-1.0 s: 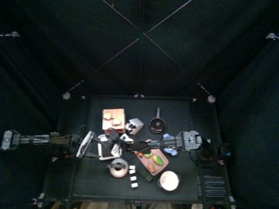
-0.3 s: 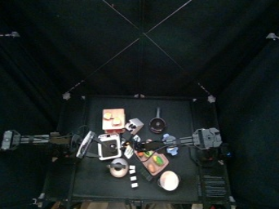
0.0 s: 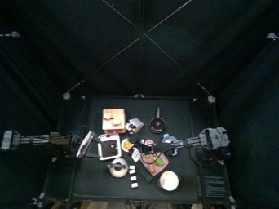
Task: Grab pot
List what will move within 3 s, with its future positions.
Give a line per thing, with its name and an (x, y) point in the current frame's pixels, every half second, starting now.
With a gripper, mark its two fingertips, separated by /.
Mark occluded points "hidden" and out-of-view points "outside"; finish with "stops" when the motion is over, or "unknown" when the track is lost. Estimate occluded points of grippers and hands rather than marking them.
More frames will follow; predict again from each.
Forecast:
right gripper: (129, 154)/(134, 144) (139, 155)/(144, 145) (150, 150)/(156, 141) (163, 165)/(170, 155) (167, 173)/(174, 163) (168, 177)/(174, 167) (167, 178)/(174, 169)

